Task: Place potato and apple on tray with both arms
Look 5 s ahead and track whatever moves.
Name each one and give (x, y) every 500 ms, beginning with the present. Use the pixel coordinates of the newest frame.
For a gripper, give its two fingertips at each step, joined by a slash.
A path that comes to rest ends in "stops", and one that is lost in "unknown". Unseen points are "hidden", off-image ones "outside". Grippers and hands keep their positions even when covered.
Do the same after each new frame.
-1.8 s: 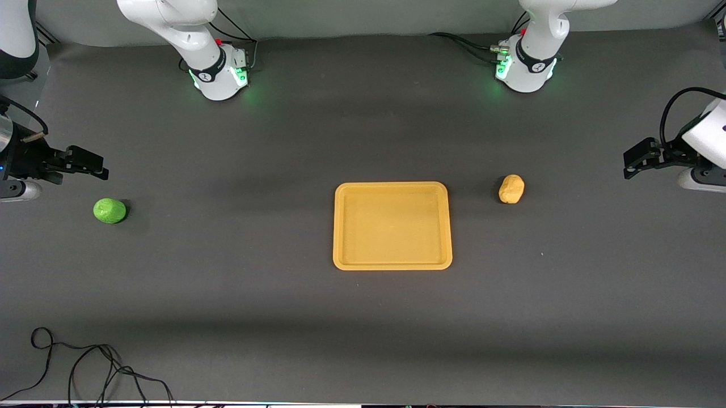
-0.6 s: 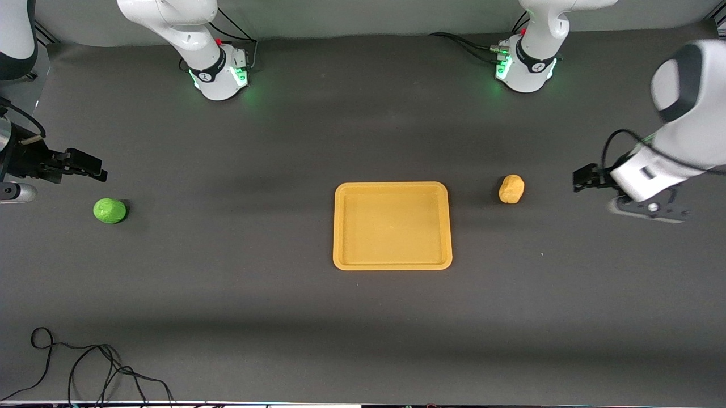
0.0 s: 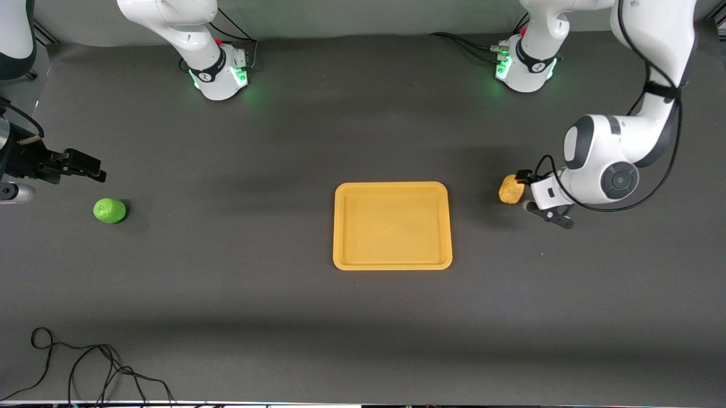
yellow potato: (512, 189) (511, 189) (499, 195) (451, 208) (432, 217) stops
green apple: (109, 211) (109, 211) (109, 211) (109, 211) (109, 211) (109, 211) (109, 211) (109, 211) (106, 213) (65, 215) (55, 213)
robot's left gripper: (520, 181)/(548, 194) (505, 183)/(527, 199) (501, 188)/(515, 196) (434, 210)/(452, 212) (421, 219)/(439, 219) (418, 222)/(448, 222) (517, 207)/(555, 211) (584, 168)/(629, 174) (589, 140)/(635, 143) (595, 153)/(643, 157) (610, 164)/(660, 171)
robot's right gripper: (61, 180)/(103, 178) (60, 180)/(102, 179) (43, 178)/(85, 178) outside/(12, 169) outside/(35, 182) (56, 199)/(85, 198) (91, 214)/(116, 211) (99, 219)/(119, 216) (100, 221)/(116, 218) (48, 232)/(68, 226) (24, 226)/(50, 220)

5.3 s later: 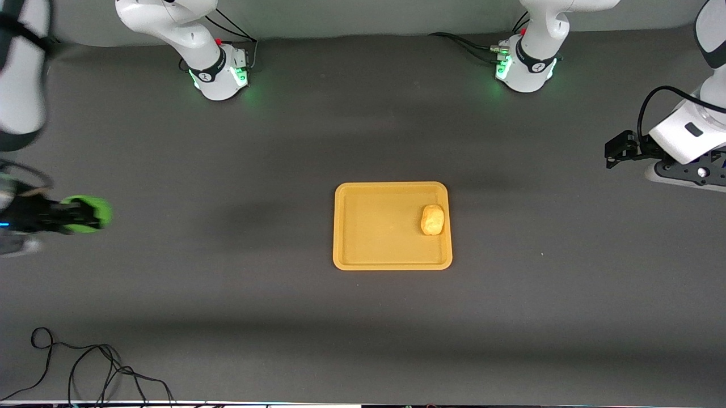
green apple: (86, 214) (199, 216) (311, 218) (387, 226) stops
robot's left gripper: (610, 164)/(660, 171) (621, 166)/(671, 172) (620, 167)/(669, 173) (627, 167)/(676, 172) (629, 167)/(678, 171) (627, 169)/(676, 175) stops
robot's right gripper: (76, 230)/(102, 225) (249, 204)/(275, 207) (365, 198)/(387, 204) (373, 229)/(391, 234) (373, 232)/(394, 237) (364, 222)/(396, 231) (318, 176)/(357, 188) (186, 194)/(229, 202) (96, 193)/(135, 197) (65, 192)/(104, 195) (65, 187)/(104, 189)

